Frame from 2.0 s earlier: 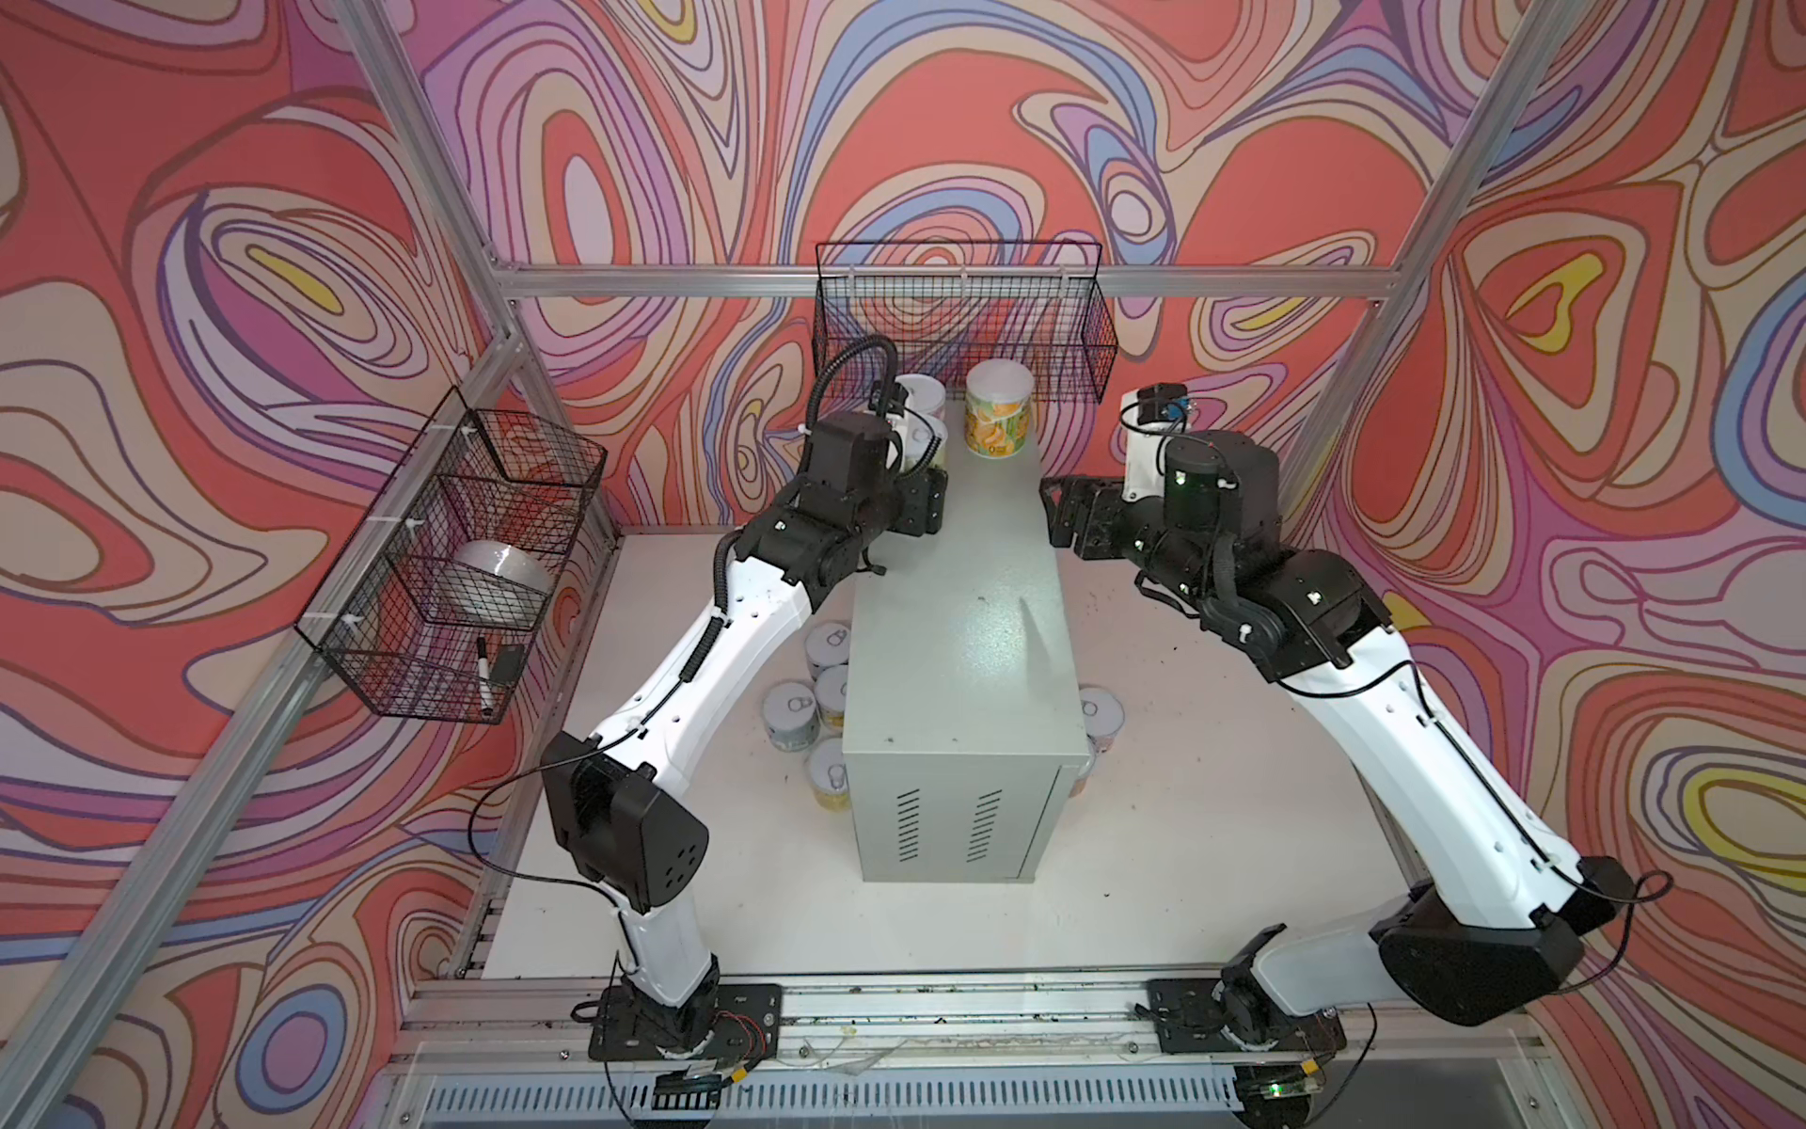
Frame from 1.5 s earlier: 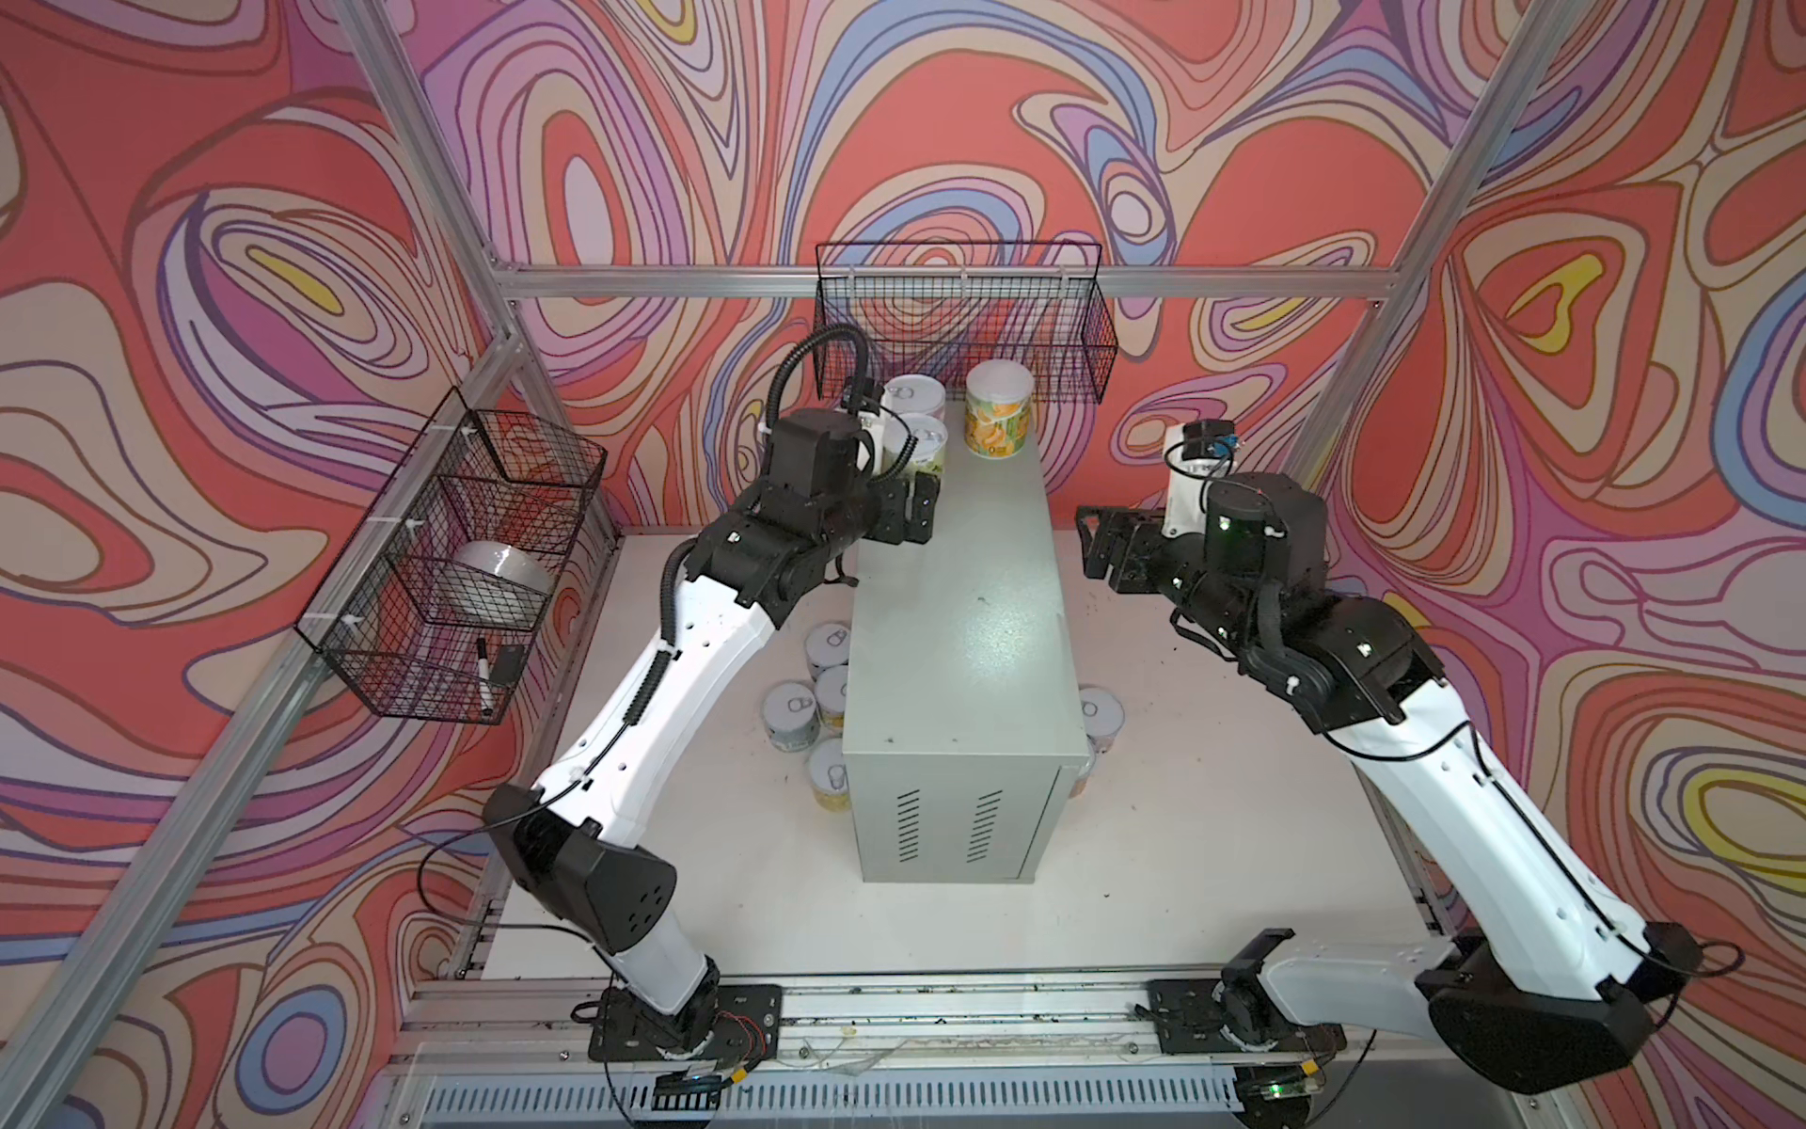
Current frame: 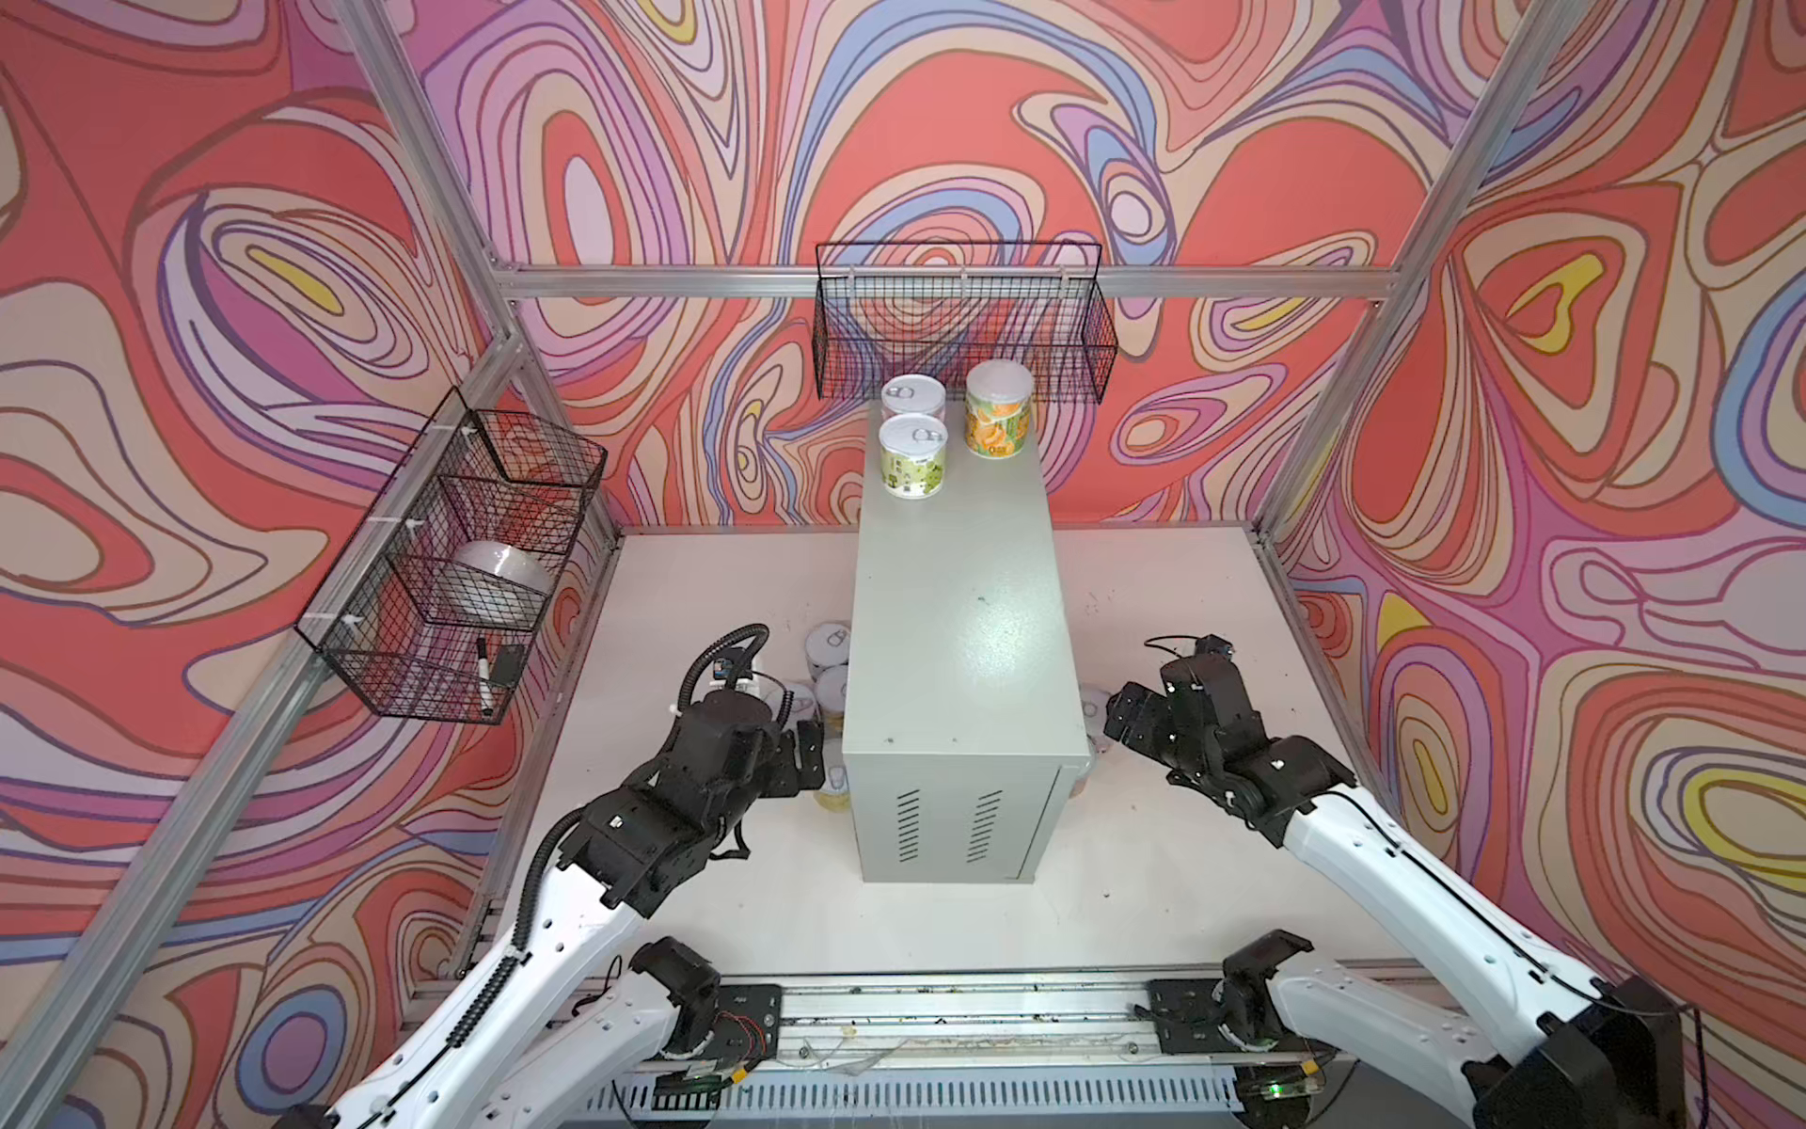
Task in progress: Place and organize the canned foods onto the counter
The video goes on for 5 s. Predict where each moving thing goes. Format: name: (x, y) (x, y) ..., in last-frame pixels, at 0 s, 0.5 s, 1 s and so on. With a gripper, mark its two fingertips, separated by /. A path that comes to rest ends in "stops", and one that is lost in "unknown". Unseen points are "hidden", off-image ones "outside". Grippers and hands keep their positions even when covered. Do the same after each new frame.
orange can with pull-tab lid: (1075, 768) (1075, 768) (1075, 768) (1075, 773) (1080, 779) (1085, 784) (1112, 702) (1144, 598) (1134, 533) (1061, 524) (1018, 519)
robot's left gripper: (743, 731)/(820, 727) (762, 723)/(836, 721) (771, 721)/(842, 718) (775, 720)/(844, 716) (774, 721)/(843, 718) (773, 721)/(841, 717) (746, 699)/(818, 695) (700, 629)/(782, 626) (737, 558)/(817, 566) (755, 559)/(832, 568) (762, 567)/(836, 574)
robot's right gripper: (1110, 702)/(1169, 729) (1049, 721)/(1105, 743) (1039, 732)/(1094, 754) (1038, 743)/(1092, 764) (1041, 750)/(1089, 768) (1051, 761)/(1102, 777) (1084, 695)/(1140, 708) (1132, 579)/(1197, 589) (1115, 515)/(1181, 518) (1002, 492)/(1064, 487) (983, 498)/(1044, 493)

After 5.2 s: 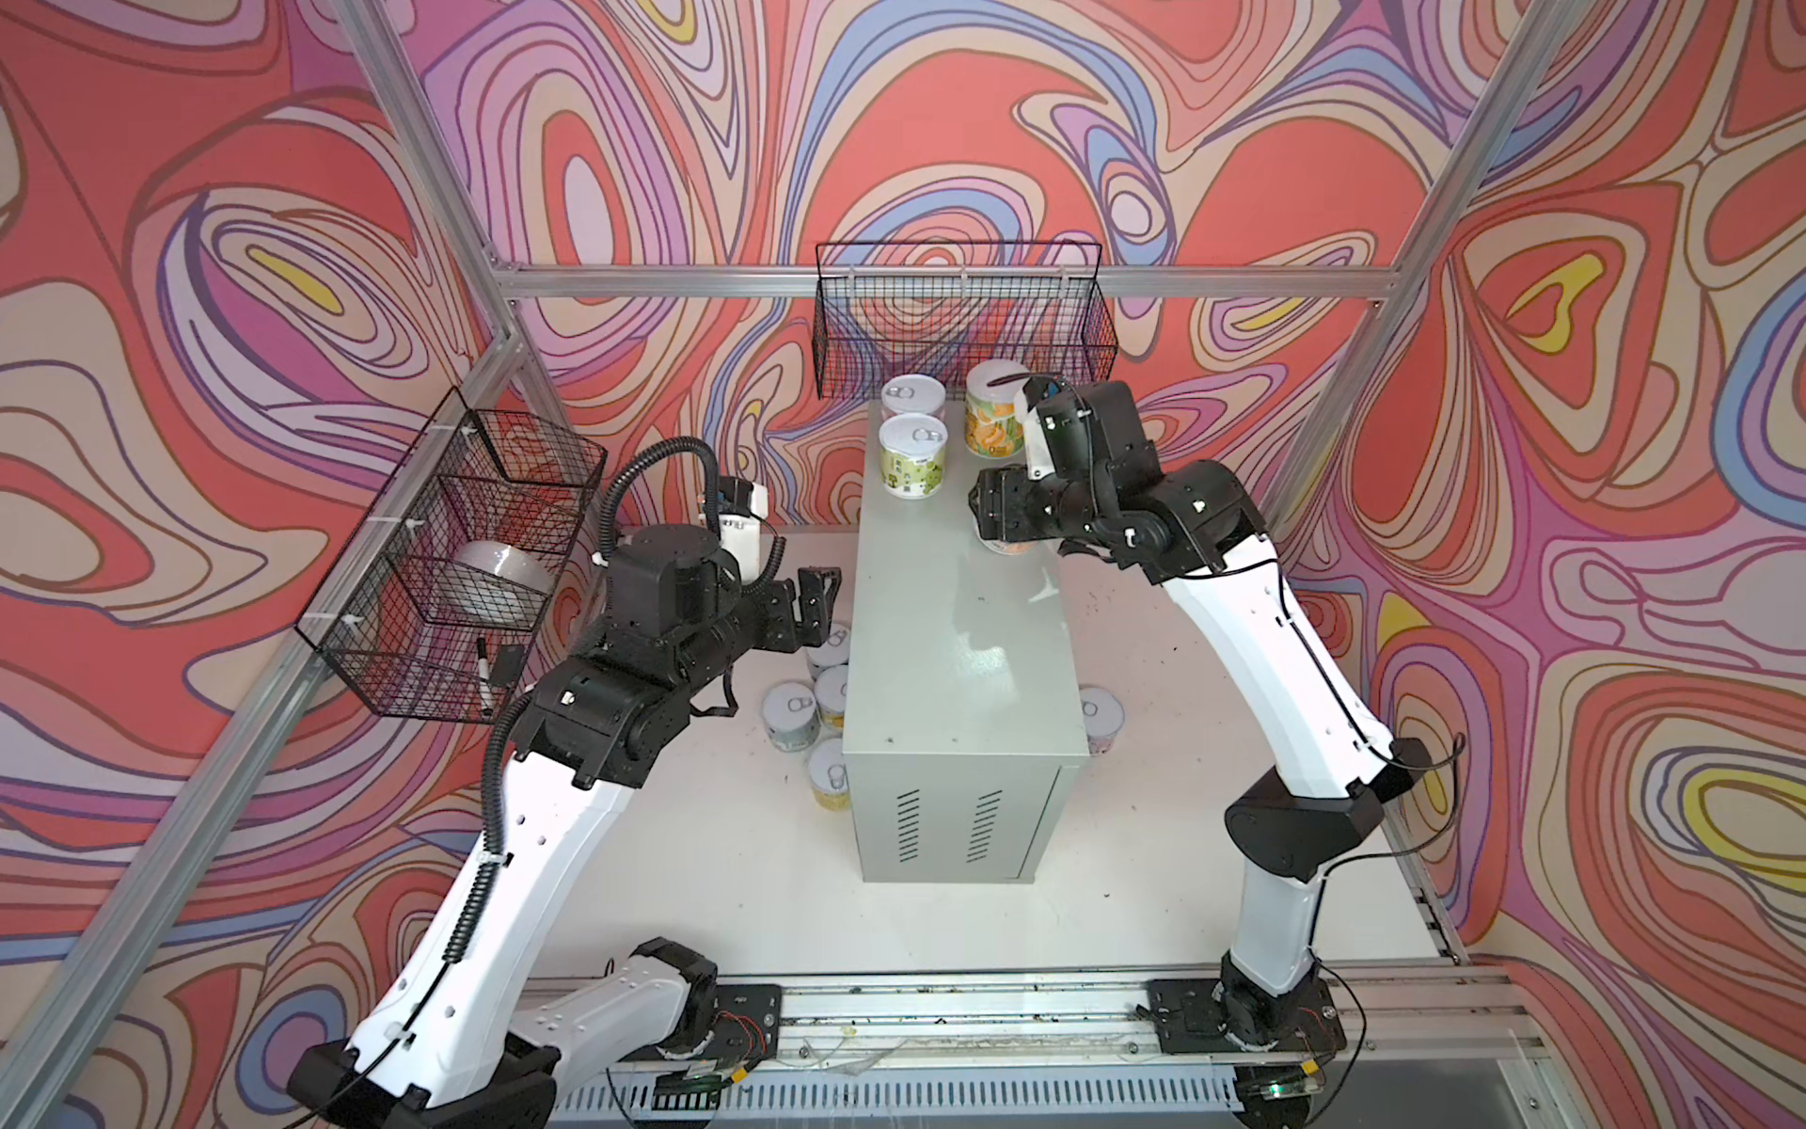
orange can with pull-tab lid: (1010, 519) (1007, 514) (1005, 511) (1007, 509) (1006, 504) (1005, 484) (1000, 466) stops
robot's left gripper: (763, 568)/(837, 575) (766, 567)/(840, 574) (763, 566)/(839, 573) (754, 602)/(829, 611) (760, 618)/(833, 625) (763, 616)/(836, 625) (762, 616)/(835, 624) (763, 618)/(836, 625) (761, 625)/(835, 632) (746, 670)/(821, 671) (745, 749)/(817, 740)
robot's right gripper: (974, 498)/(1034, 493) (959, 490)/(1030, 484) (979, 429)/(1050, 427) (1046, 499)/(1093, 496) (996, 533)/(1043, 531) (990, 512)/(1034, 512) (986, 496)/(1029, 498) (979, 484)/(1021, 486) (981, 486)/(1025, 488) (1090, 514)/(1151, 519) (1097, 632)/(1155, 644)

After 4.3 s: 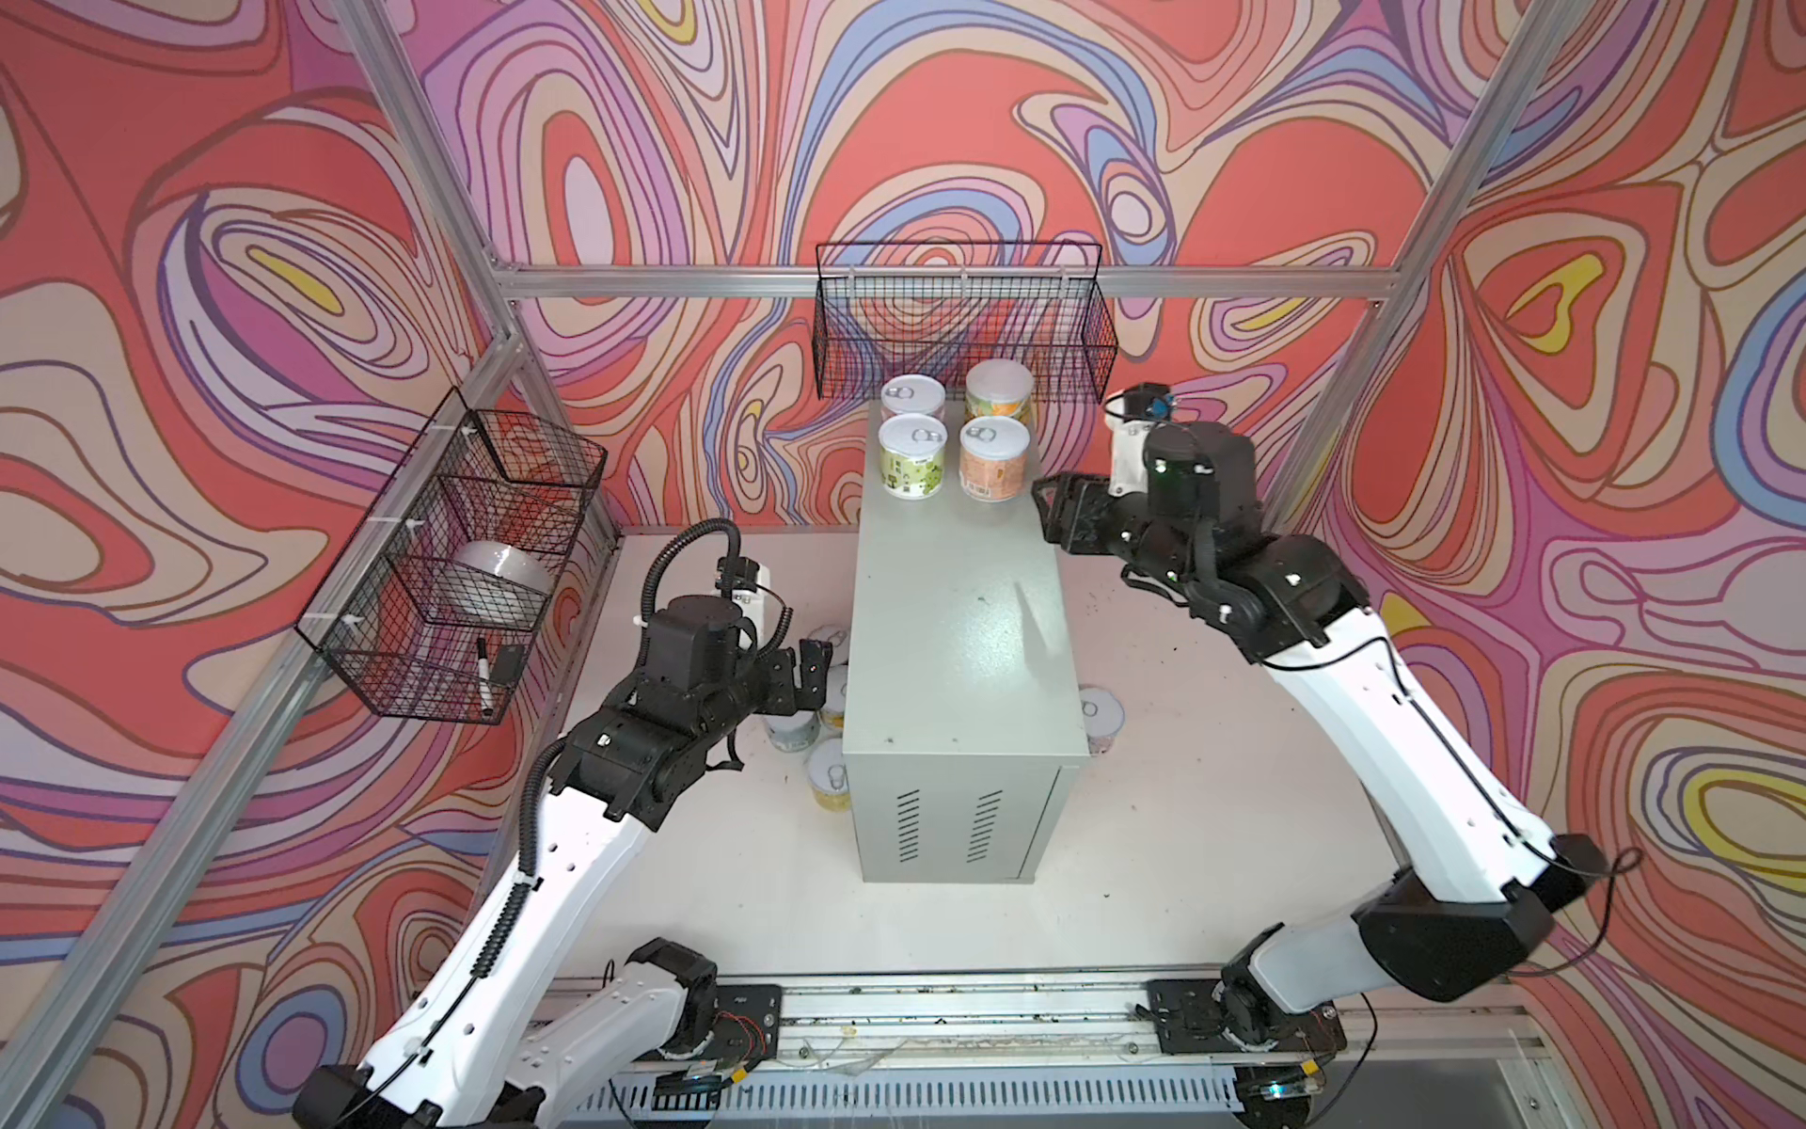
robot's left gripper: (752, 644)/(828, 648) (741, 717)/(814, 714) (763, 780)/(831, 764) (776, 782)/(838, 764) (754, 792)/(819, 773) (743, 772)/(808, 749) (704, 798)/(772, 770) (753, 780)/(822, 757) (765, 783)/(827, 764) stops
robot's right gripper: (1036, 486)/(1088, 489) (1102, 614)/(1161, 624) (1094, 634)/(1151, 647) (1088, 658)/(1143, 672) (1080, 659)/(1133, 672) (1077, 657)/(1131, 670) (1076, 649)/(1129, 662) (1075, 647)/(1128, 660) stops

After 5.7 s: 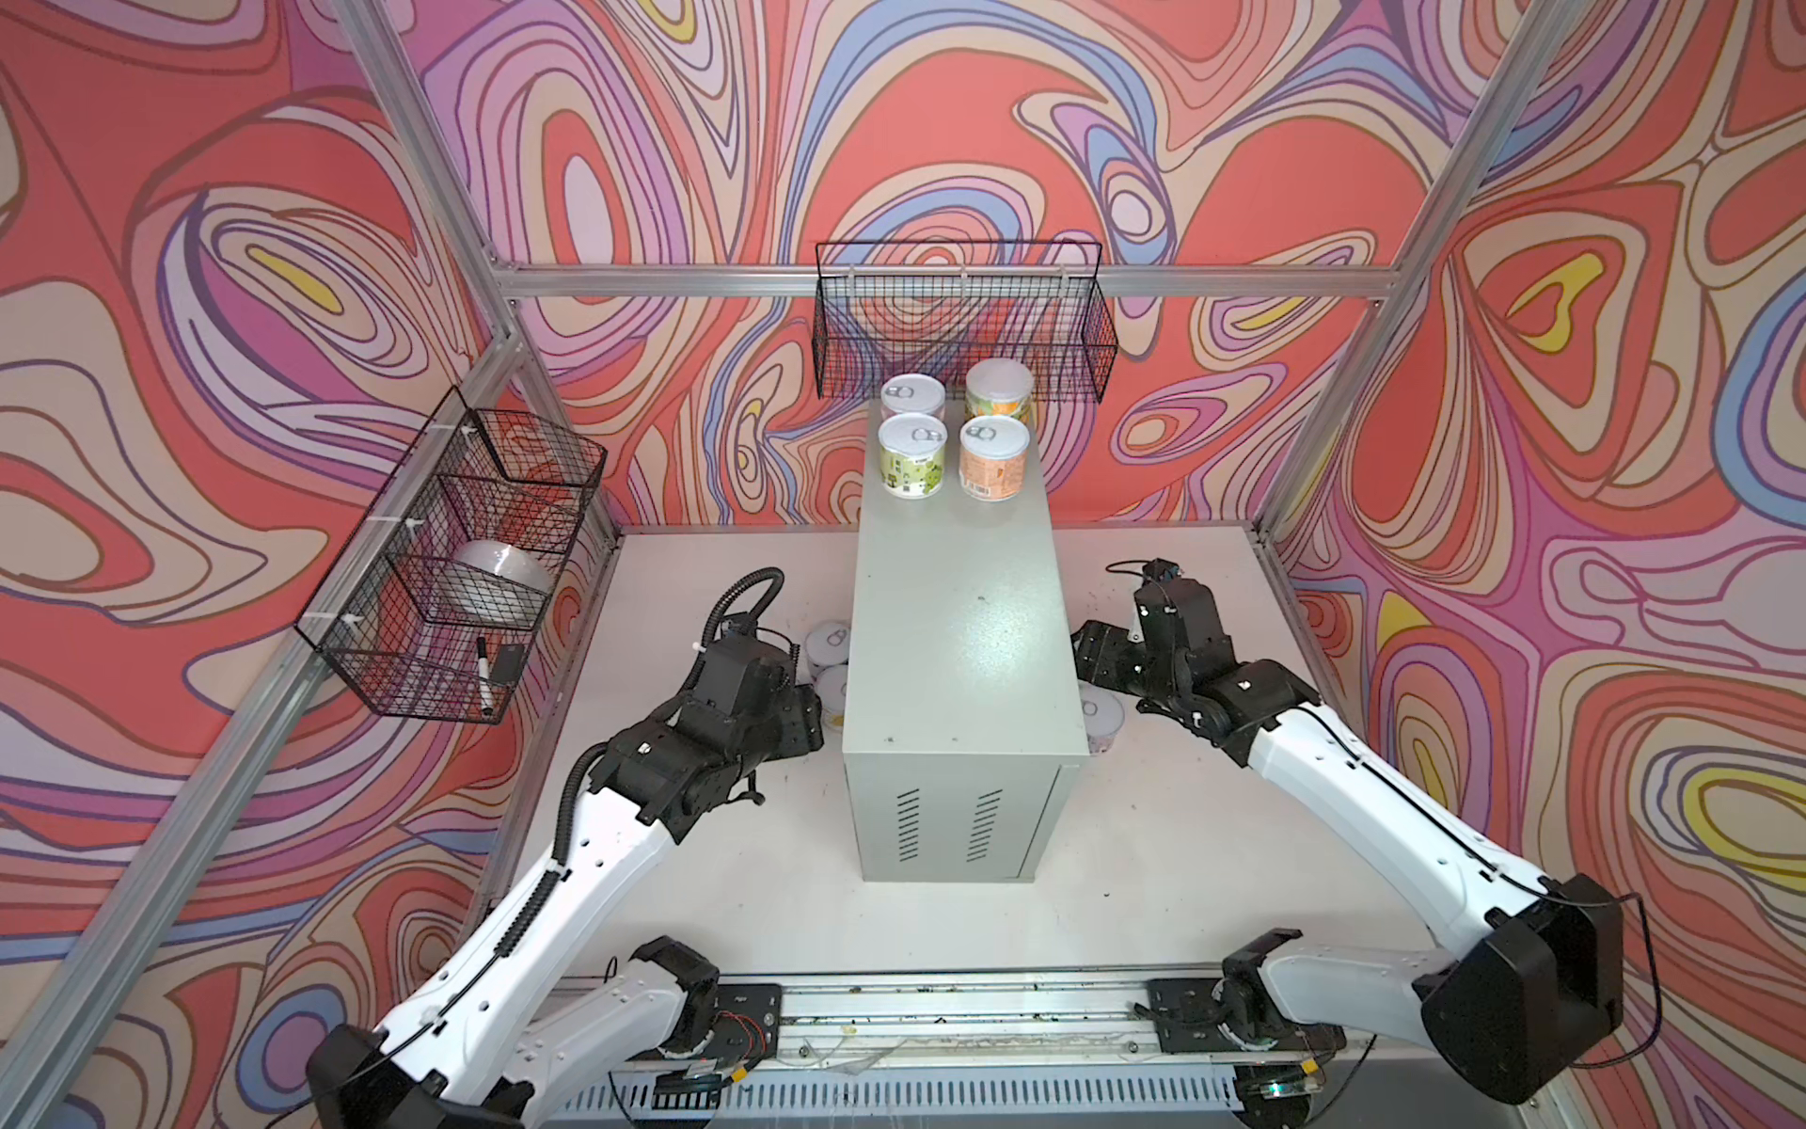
yellow can with pull-tab lid: hidden (779, 593) (823, 549) (881, 518) (899, 519) (897, 522) (897, 519) (903, 515) (909, 510) stops
robot's left gripper: (758, 714)/(815, 704) (724, 622)/(792, 622) (772, 531)/(839, 542) (847, 491)/(908, 503) (879, 504)/(937, 517) (873, 490)/(947, 505) (873, 464)/(955, 482) (817, 508)/(888, 528) (865, 536)/(915, 553) (879, 531)/(921, 544) (875, 515)/(926, 530)
robot's right gripper: (1070, 642)/(1122, 655) (1075, 634)/(1126, 648) (1081, 619)/(1135, 633) (1090, 605)/(1144, 620) (1100, 594)/(1155, 609) stops

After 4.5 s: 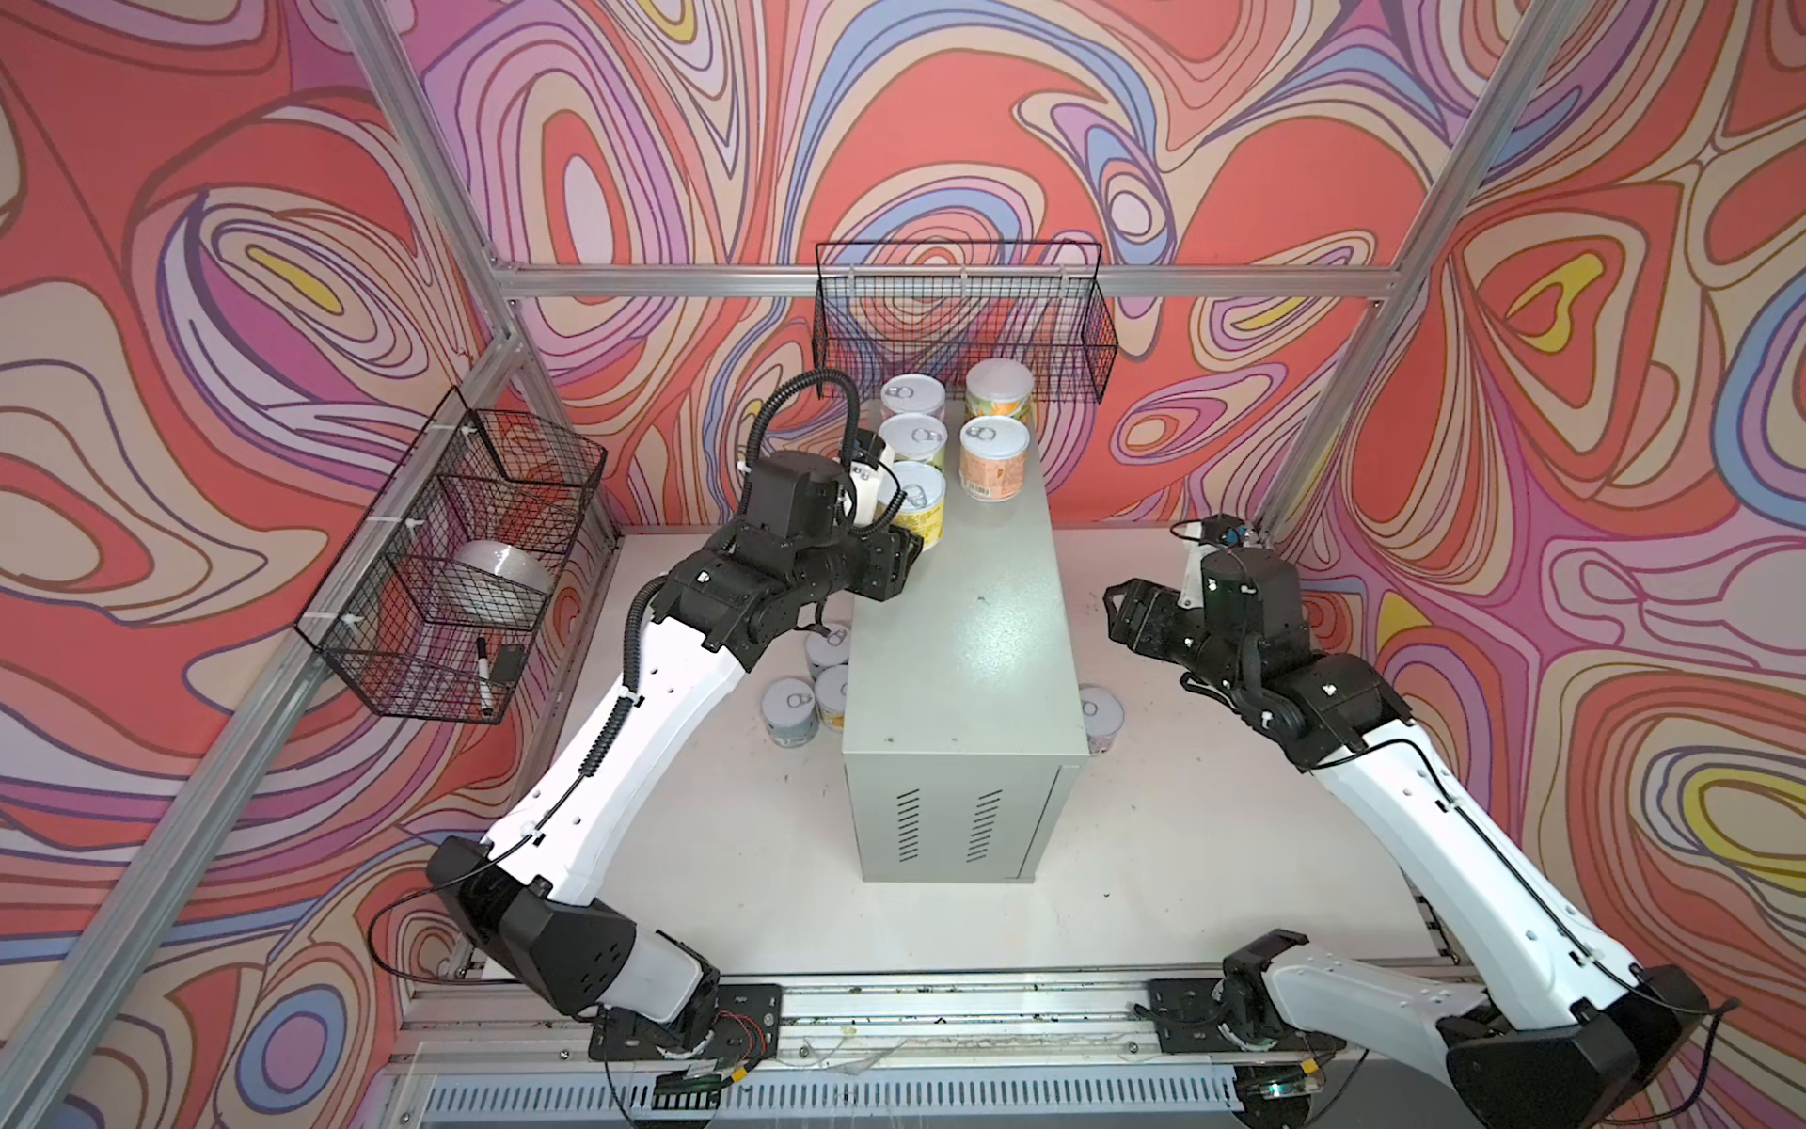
robot's left gripper: (879, 531)/(921, 544) (875, 515)/(926, 530) (758, 551)/(847, 569) (707, 675)/(790, 672) (729, 704)/(801, 689) (743, 722)/(812, 706) (746, 727)/(810, 713) (750, 722)/(813, 709) (753, 723)/(809, 710) (760, 713)/(806, 702) (752, 733)/(800, 722)
robot's right gripper: (1108, 593)/(1163, 609) (1108, 594)/(1163, 609) (1102, 606)/(1158, 621) (1097, 650)/(1152, 664) (1089, 658)/(1142, 673) (1083, 659)/(1136, 674) (1077, 660)/(1129, 675) stops

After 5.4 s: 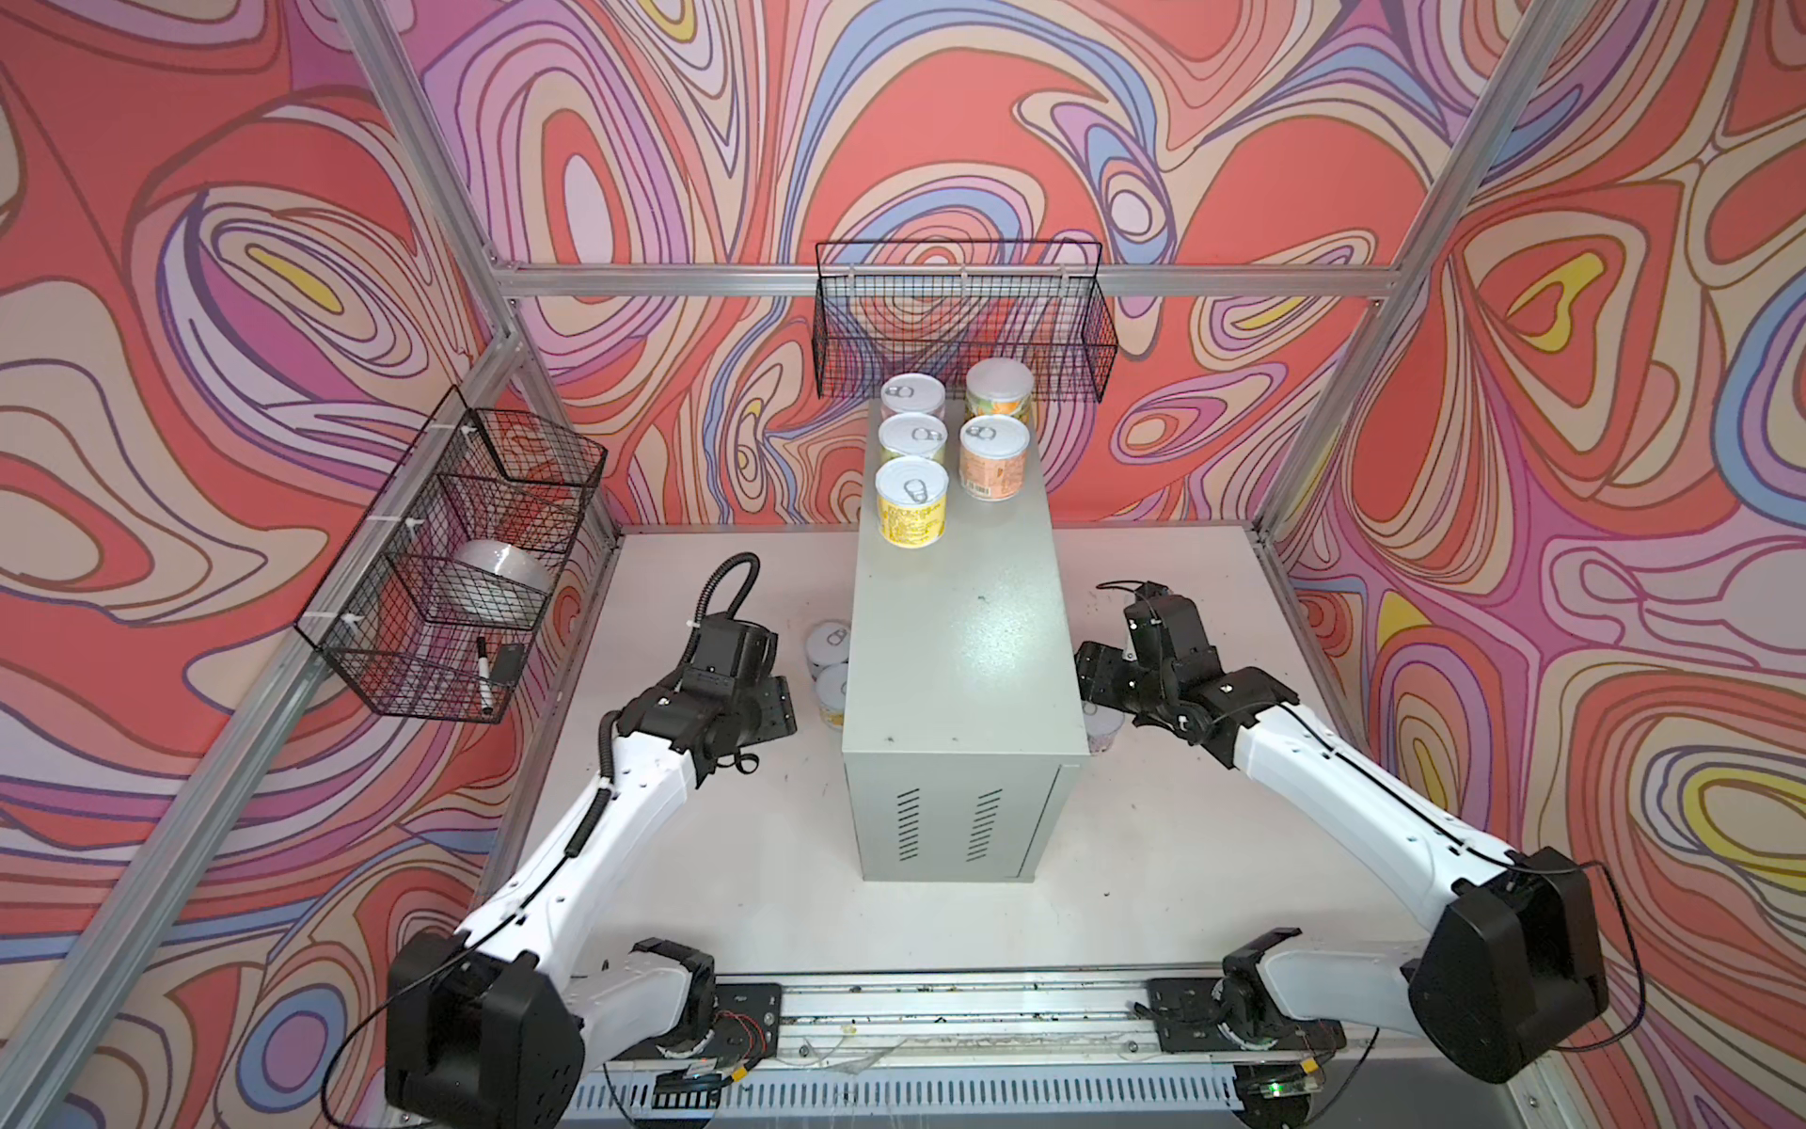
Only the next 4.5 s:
light blue can with pull-tab lid: hidden (734, 607) (849, 591) (939, 594) hidden (962, 584) (962, 581) stops
robot's left gripper: (728, 718)/(781, 705) (682, 625)/(750, 623) (808, 582)/(874, 605) (908, 572)/(968, 604) (927, 574)/(985, 606) (938, 547)/(1008, 587) (911, 489)/(989, 532) (745, 516)/(832, 537) (768, 570)/(838, 574) (777, 577)/(843, 579)
robot's right gripper: (1069, 667)/(1121, 680) (1072, 666)/(1125, 678) (1083, 651)/(1138, 662) (1102, 621)/(1161, 632) (1105, 610)/(1165, 621) (1102, 584)/(1162, 594) (1097, 564)/(1152, 567) (1008, 601)/(1073, 578) (965, 609)/(1035, 578) (942, 602)/(1012, 573)

